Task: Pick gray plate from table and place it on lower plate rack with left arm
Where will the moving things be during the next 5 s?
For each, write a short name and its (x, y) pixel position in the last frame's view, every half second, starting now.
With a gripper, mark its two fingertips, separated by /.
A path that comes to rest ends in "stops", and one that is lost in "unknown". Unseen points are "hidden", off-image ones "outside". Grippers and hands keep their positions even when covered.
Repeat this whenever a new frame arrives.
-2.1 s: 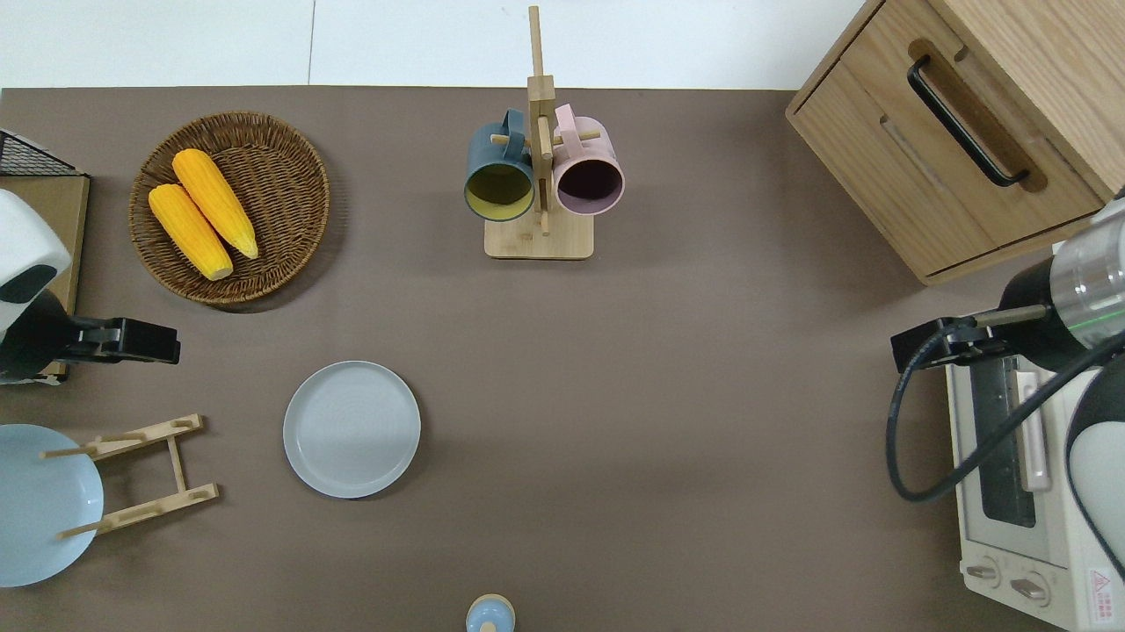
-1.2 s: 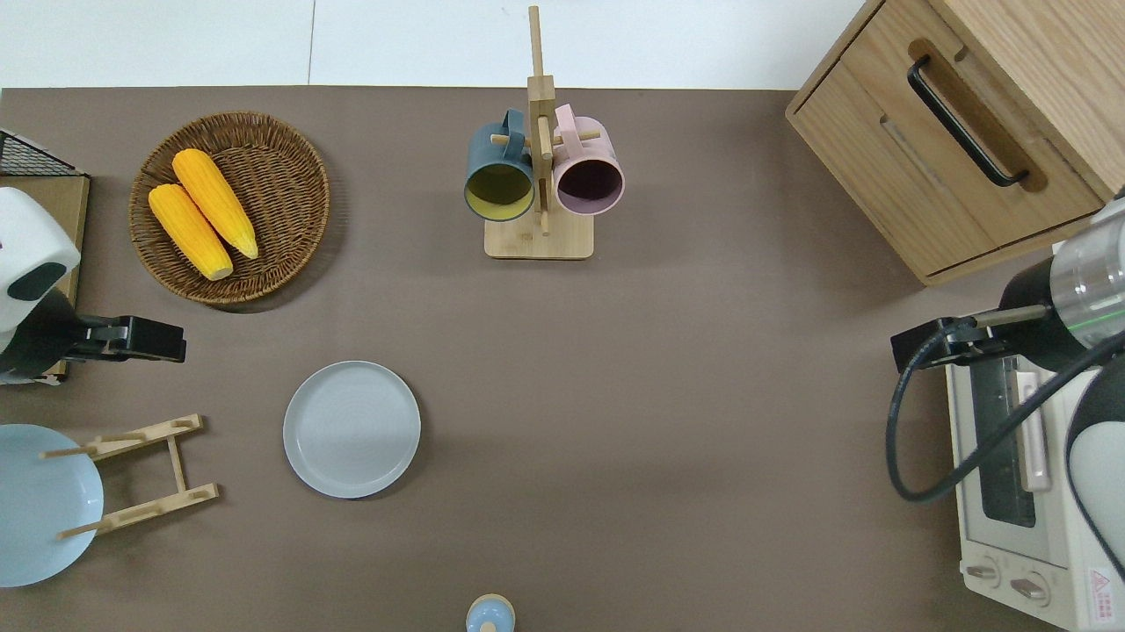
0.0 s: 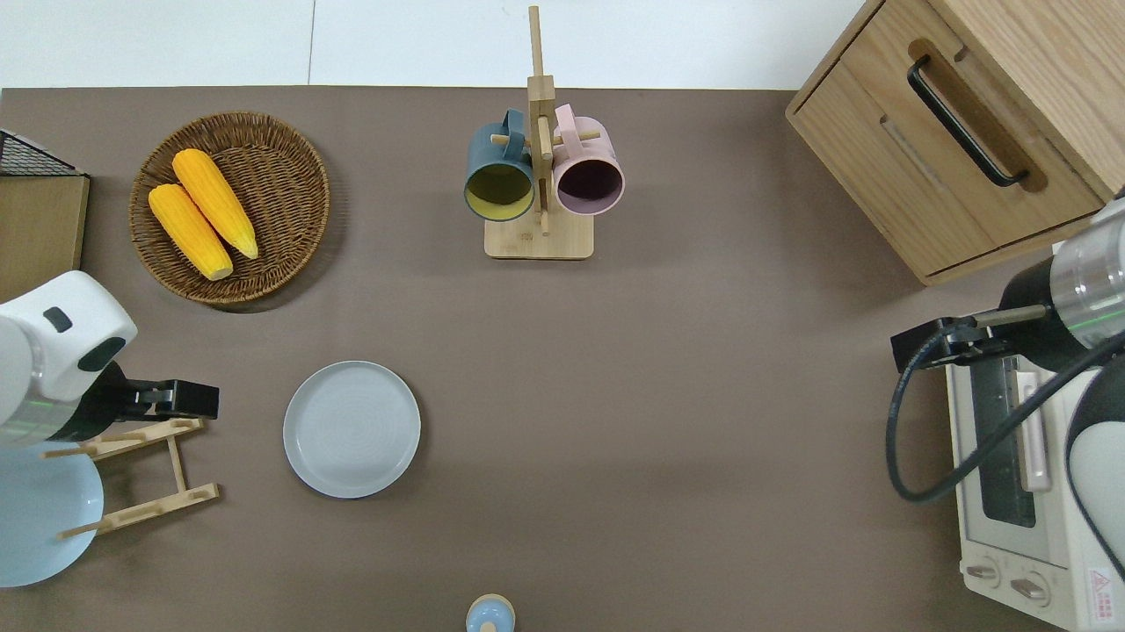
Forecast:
gray plate: (352, 428) (352, 428) (352, 428) (352, 428) (352, 428) (352, 428) (350, 431) (344, 429) (334, 415) (309, 410) (280, 416)
robot's left gripper: (212, 409)/(126, 413) (246, 419)/(168, 423) (278, 429)/(209, 434) (299, 445)/(235, 450) (310, 446)/(247, 450) (304, 447)/(270, 449) (289, 444)/(287, 444) (283, 432)/(281, 432) (252, 416)/(250, 416) (217, 412)/(215, 412) (204, 417)/(202, 417)

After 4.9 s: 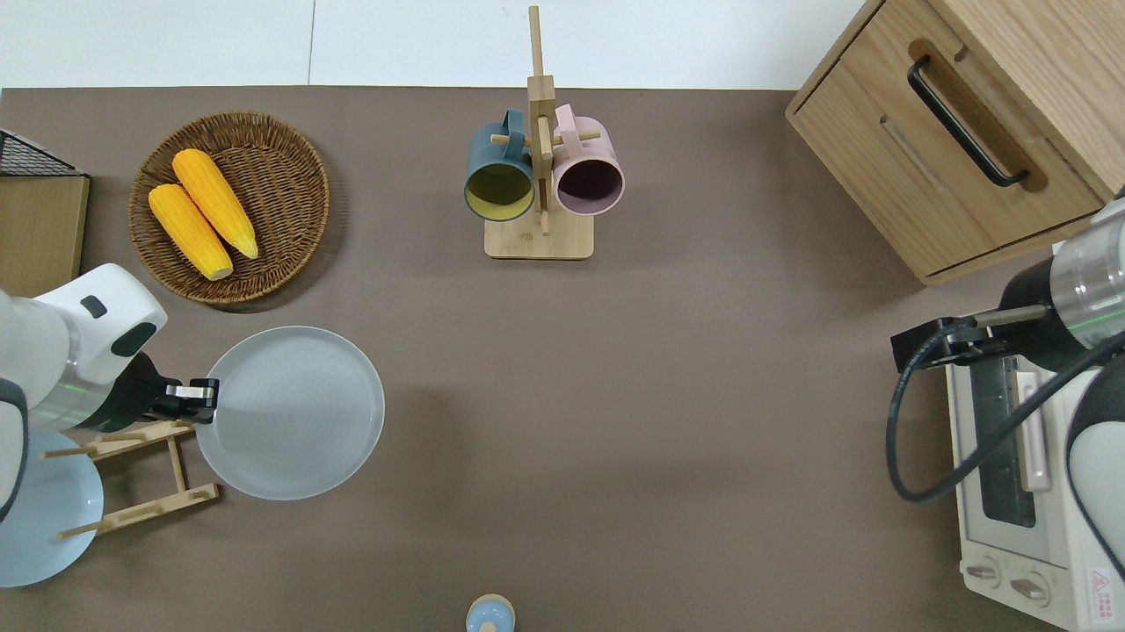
gray plate: (290, 413) (218, 441) (145, 464) (115, 476) (94, 476) (81, 481) (98, 492) (125, 492) (123, 483) (125, 473) (125, 472)
robot's left gripper: (209, 415)/(206, 415) (135, 436)/(132, 436) (52, 456)/(49, 456) (15, 472)/(11, 472) outside outside (47, 494)/(44, 494) (65, 487)/(50, 487) (111, 479)/(24, 481) (123, 470)/(25, 471) (152, 438)/(48, 449)

